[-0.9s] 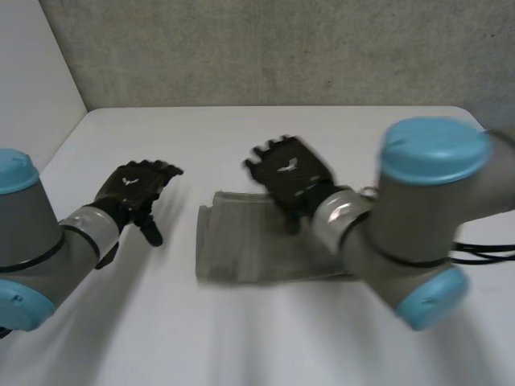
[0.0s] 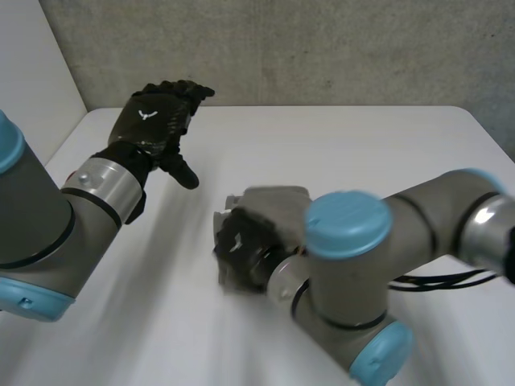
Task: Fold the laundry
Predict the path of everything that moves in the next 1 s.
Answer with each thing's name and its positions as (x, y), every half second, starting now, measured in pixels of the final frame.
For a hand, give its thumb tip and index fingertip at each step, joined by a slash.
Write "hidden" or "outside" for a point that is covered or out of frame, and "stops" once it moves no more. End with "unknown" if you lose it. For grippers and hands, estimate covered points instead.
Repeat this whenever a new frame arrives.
left robot hand: (194, 185)/(213, 92) (200, 191)/(214, 101) (255, 276)/(267, 203)
right robot hand: (249, 277)/(219, 254) (311, 226)/(277, 150) (317, 267)/(296, 202)

